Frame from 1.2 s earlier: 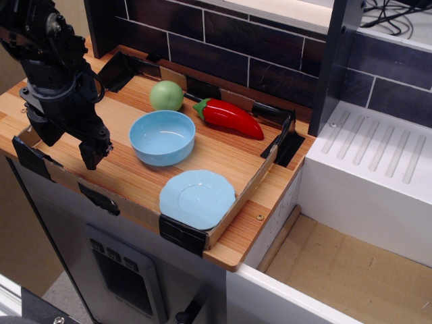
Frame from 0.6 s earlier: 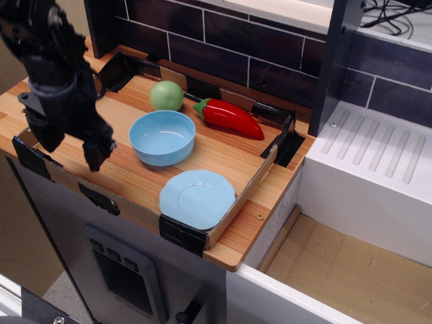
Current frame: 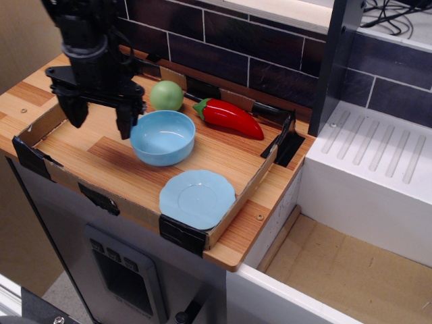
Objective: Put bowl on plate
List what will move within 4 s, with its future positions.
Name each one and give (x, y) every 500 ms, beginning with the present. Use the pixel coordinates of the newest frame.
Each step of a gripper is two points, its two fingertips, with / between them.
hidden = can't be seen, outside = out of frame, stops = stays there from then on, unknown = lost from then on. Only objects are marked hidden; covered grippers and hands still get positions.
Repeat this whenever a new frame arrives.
light blue bowl: (162, 138) (162, 138) (162, 138) (160, 145) (172, 164) (186, 181) (191, 183) stops
black robot gripper: (77, 127)/(125, 138) (97, 141)/(142, 150) (112, 146)/(142, 151) (123, 148)/(136, 152) (135, 162)/(145, 166) (147, 177)/(158, 182) (153, 180)/(164, 185) (151, 182)/(168, 188) (148, 182)/(179, 194)

